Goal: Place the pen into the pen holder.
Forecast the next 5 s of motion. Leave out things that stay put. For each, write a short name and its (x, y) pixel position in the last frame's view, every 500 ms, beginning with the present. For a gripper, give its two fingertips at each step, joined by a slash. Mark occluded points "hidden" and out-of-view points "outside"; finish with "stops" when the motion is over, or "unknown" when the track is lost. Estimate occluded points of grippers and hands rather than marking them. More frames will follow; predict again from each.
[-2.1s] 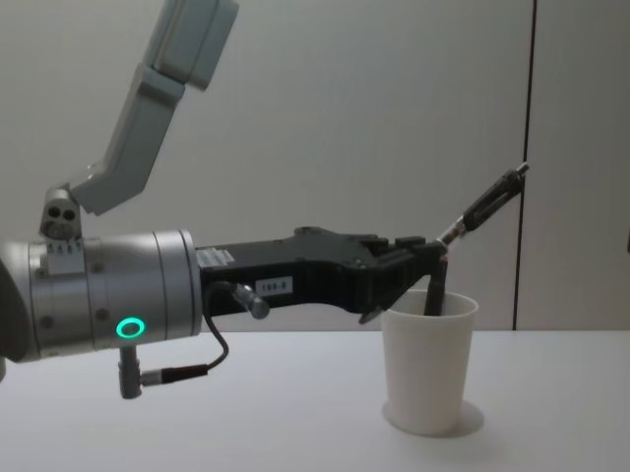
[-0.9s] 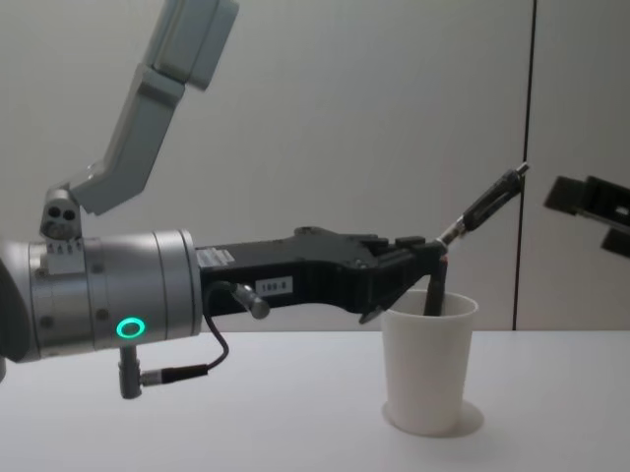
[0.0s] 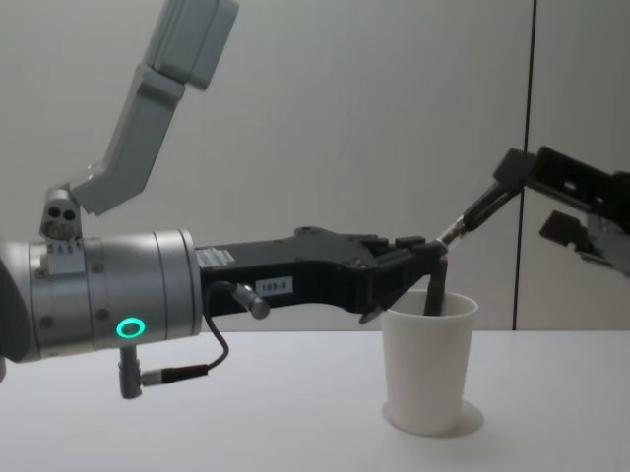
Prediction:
black and silver click pen: (444, 243) (444, 243) (444, 243) (444, 243) (444, 243) (444, 242) (445, 238) (446, 235) (452, 230) (490, 220) (519, 205)
left gripper: (419, 249)/(438, 258) (419, 249)/(438, 258) (419, 249)/(438, 258) (419, 249)/(438, 258) (419, 249)/(438, 258) (418, 248)/(441, 259) (414, 246)/(447, 262) (410, 244)/(453, 266) (402, 241)/(462, 271) (398, 239)/(466, 273) (397, 239)/(467, 273)
right gripper: (502, 164)/(547, 225) (486, 163)/(528, 226) (471, 162)/(508, 227) (461, 165)/(496, 229) (459, 173)/(485, 223) (461, 180)/(477, 210) (463, 179)/(477, 205) (465, 178)/(477, 201) (470, 173)/(481, 194) (504, 161)/(515, 179) (528, 146)/(540, 161)

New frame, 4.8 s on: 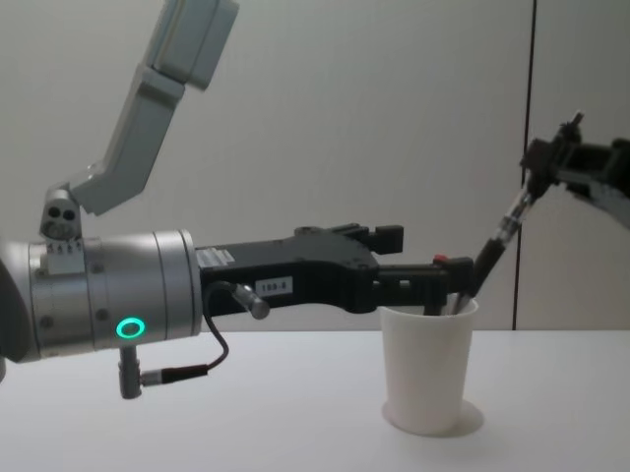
black and silver click pen: (517, 213) (522, 193) (527, 172) (512, 170) (506, 173) (508, 175) (503, 186) (487, 201) (470, 217) (455, 270) (440, 331)
right gripper: (528, 153)/(539, 169) (528, 136)/(540, 149) (528, 118)/(540, 129) (511, 120)/(523, 127) (503, 124)/(514, 129) (506, 128)/(518, 133) (501, 140)/(512, 145) (485, 157)/(496, 162) (467, 173)/(479, 177) (450, 179)/(462, 182) (434, 182)/(445, 184)

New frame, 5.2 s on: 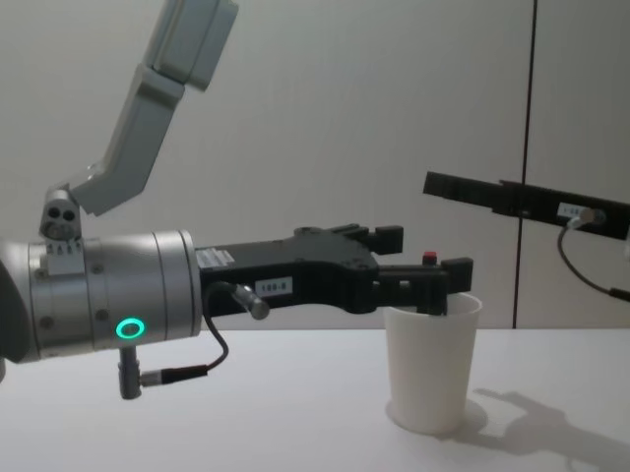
left gripper: (397, 239)/(467, 273) (397, 239)/(467, 273) (397, 239)/(467, 273) (397, 239)/(467, 273) (397, 239)/(467, 273) (397, 239)/(467, 273) (392, 239)/(462, 273) (379, 238)/(450, 272) (366, 237)/(439, 272) (337, 233)/(414, 267) (299, 227)/(380, 259)
right gripper: (427, 183)/(438, 185) (468, 164)/(479, 166) (511, 150)/(523, 153) (566, 160)/(577, 163) (602, 190)/(614, 194) (617, 219)/(628, 223) (614, 232)/(624, 238) (598, 241)/(610, 249) (583, 250)/(595, 261) (568, 256)/(580, 268) (553, 259)/(565, 271)

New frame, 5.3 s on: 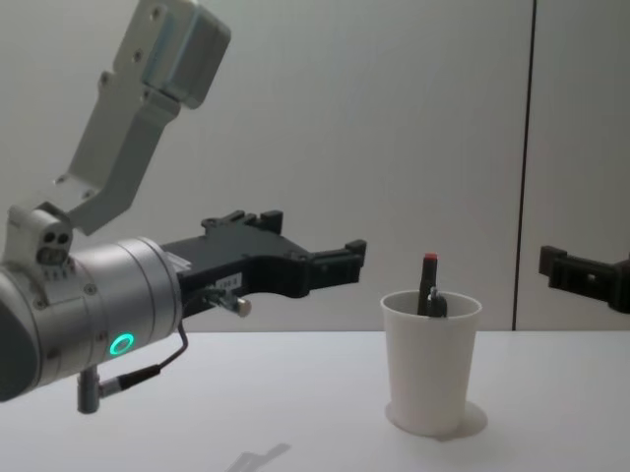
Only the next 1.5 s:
left gripper: (277, 223)/(360, 254) (241, 215)/(330, 245) (225, 210)/(316, 241) (225, 210)/(316, 240)

